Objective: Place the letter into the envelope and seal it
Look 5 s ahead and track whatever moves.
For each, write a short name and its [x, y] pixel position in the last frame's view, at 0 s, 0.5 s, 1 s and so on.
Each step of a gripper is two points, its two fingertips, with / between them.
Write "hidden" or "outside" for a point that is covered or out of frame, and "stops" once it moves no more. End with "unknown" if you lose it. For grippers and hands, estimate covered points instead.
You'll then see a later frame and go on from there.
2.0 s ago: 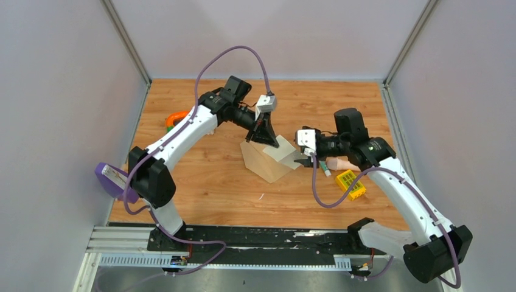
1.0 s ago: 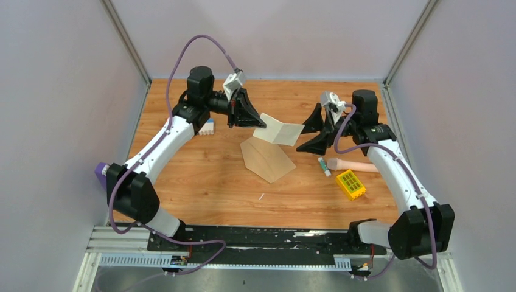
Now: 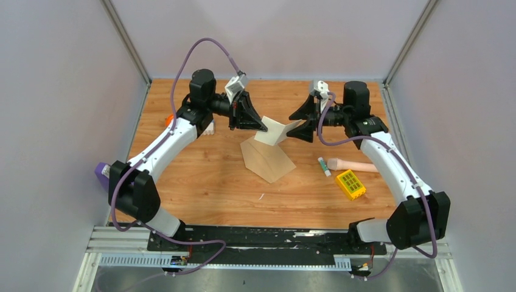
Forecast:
cream folded letter: [277, 131] [273, 130] [273, 131] [273, 130] [274, 127] [273, 128] [274, 126] [275, 121] [275, 116] [272, 114] [269, 112]
robot's left gripper: [268, 129]/[268, 129] [267, 130]/[267, 130] [268, 129]/[268, 129] [269, 126]/[269, 126] [270, 126]/[270, 126] [271, 124]/[271, 125] [271, 125]/[271, 125] [265, 118]/[265, 118] [264, 114]/[264, 114] stops
robot's right gripper: [287, 133]/[289, 118] [283, 125]/[288, 110] [281, 120]/[288, 105] [276, 120]/[284, 106] [271, 120]/[280, 108] [268, 126]/[275, 113] [273, 126]/[281, 108] [288, 134]/[295, 113] [285, 131]/[294, 114] [273, 122]/[284, 108] [265, 119]/[272, 105]

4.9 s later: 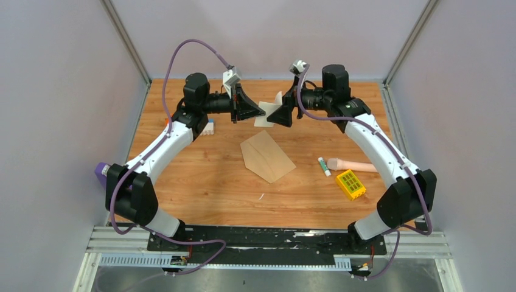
cream folded letter: [269, 112] [269, 111] [268, 111] [267, 110] [266, 113] [265, 114] [269, 118] [272, 121] [277, 136] stops
robot's left gripper: [265, 112]/[265, 112] [265, 113]/[265, 113] [265, 114]/[265, 114] [264, 114]/[264, 114] [264, 114]/[264, 114] [264, 115]/[264, 115] [264, 115]/[264, 115] [264, 118]/[264, 118] [269, 133]/[269, 133] stops
robot's right gripper: [267, 119]/[275, 104] [265, 118]/[269, 108] [267, 117]/[270, 109] [266, 123]/[270, 106] [261, 121]/[264, 103] [264, 115]/[267, 103] [269, 107]/[272, 96] [277, 117]/[282, 92] [292, 137]/[291, 111] [285, 148]/[282, 134] [287, 142]/[287, 140]

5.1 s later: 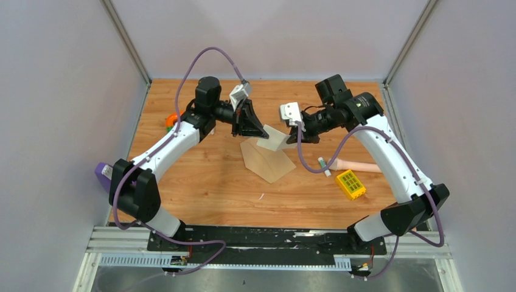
cream folded letter: [277, 140] [278, 137] [272, 122] [277, 121] [279, 123] [277, 125] [275, 125] [276, 124] [277, 127] [277, 135] [279, 142]
robot's left gripper: [269, 136]/[269, 136] [258, 109]/[255, 126] [263, 101]/[263, 125] [270, 114]/[271, 136] [271, 117]/[271, 133] [272, 122]/[272, 132] [272, 127]/[272, 130] [272, 128]/[272, 128] [272, 130]/[272, 130] [270, 136]/[270, 136] [271, 142]/[271, 142]
robot's right gripper: [288, 142]/[287, 142] [287, 144]/[287, 143] [277, 129]/[277, 128] [279, 120]/[279, 120] [278, 126]/[278, 125] [275, 124]/[275, 123] [274, 123]/[274, 122] [277, 124]/[277, 120] [286, 125]/[291, 101] [281, 130]/[284, 112] [274, 140]/[274, 129]

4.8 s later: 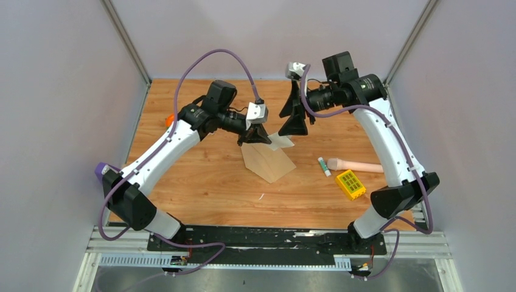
robot's left gripper: [271, 142]/[271, 142] [271, 142]/[271, 142] [271, 141]/[271, 141] [271, 141]/[271, 141] [271, 141]/[271, 141] [271, 141]/[271, 141] [271, 128]/[269, 152] [279, 118]/[276, 136] [279, 129]/[278, 137] [279, 132]/[279, 132] [277, 135]/[277, 135]
robot's right gripper: [279, 133]/[279, 117] [276, 137]/[276, 131] [276, 136]/[277, 128] [275, 134]/[275, 127] [275, 132]/[275, 128] [276, 130]/[276, 129] [279, 129]/[279, 128] [275, 131]/[275, 130] [274, 125]/[274, 124] [274, 126]/[276, 122] [277, 129]/[280, 116]

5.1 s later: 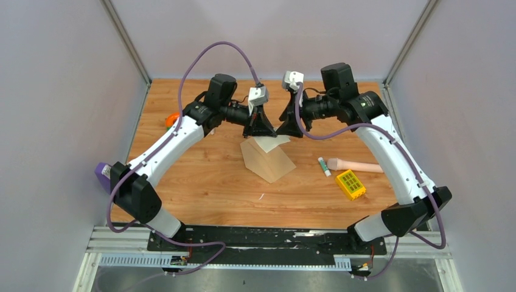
cream folded letter: [271, 140] [271, 141] [274, 138] [279, 132] [280, 131] [276, 134] [278, 133] [281, 133] [281, 134] [279, 137] [279, 138]
robot's right gripper: [277, 132]/[279, 120] [279, 135]/[279, 132] [281, 132]/[281, 131] [287, 124]/[287, 123] [291, 125]/[292, 121] [289, 141]/[293, 117] [278, 140]/[280, 127] [284, 132]/[284, 131] [288, 130]/[288, 130] [285, 137]/[285, 136] [284, 137]/[284, 136]

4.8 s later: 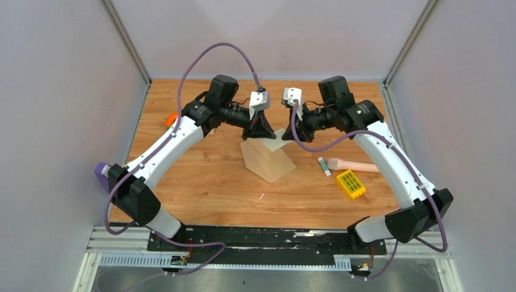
robot's right gripper: [283, 138]/[283, 137] [286, 135]/[286, 135] [291, 131]/[291, 131] [292, 133]/[292, 132] [289, 137]/[289, 136] [287, 138]/[287, 137] [284, 141]/[284, 140] [281, 143]/[281, 142] stops

